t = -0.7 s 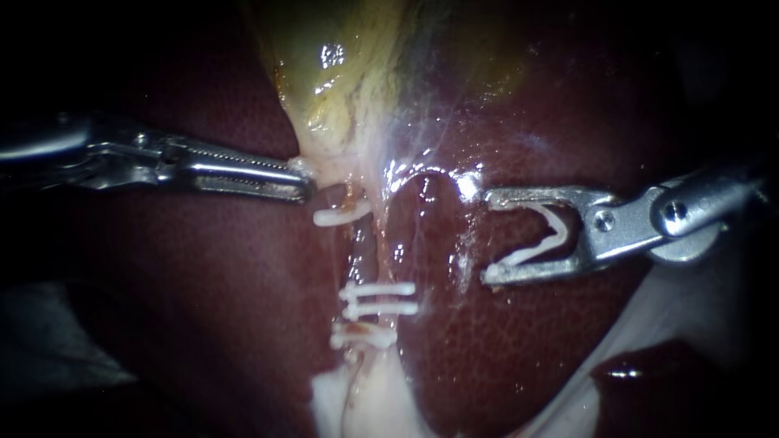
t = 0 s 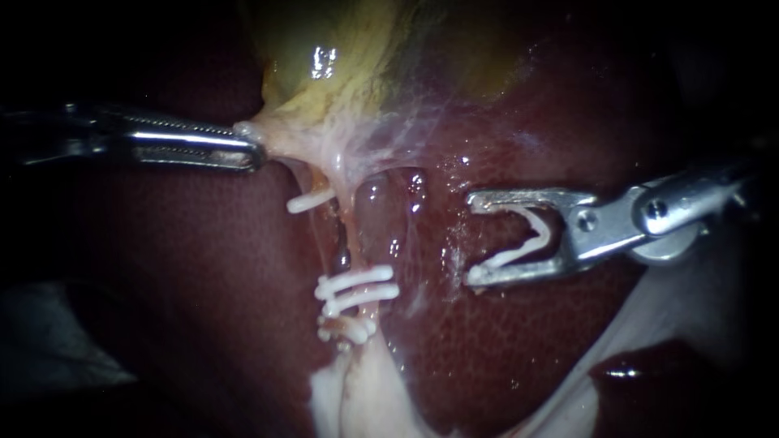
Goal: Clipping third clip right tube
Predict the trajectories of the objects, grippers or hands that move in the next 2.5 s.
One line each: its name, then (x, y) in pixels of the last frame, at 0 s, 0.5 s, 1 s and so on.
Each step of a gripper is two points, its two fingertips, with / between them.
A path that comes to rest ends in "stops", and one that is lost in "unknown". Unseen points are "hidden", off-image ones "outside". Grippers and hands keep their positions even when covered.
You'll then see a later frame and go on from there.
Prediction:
white surgical clip: (516, 237) (436, 226) (379, 227) (357, 243) (357, 239) (358, 235)
right gripper: (467, 201)/(466, 280) (398, 197)/(391, 260) (349, 203)/(333, 258) (316, 217)/(314, 277) (310, 215)/(313, 270) (306, 213)/(313, 264)

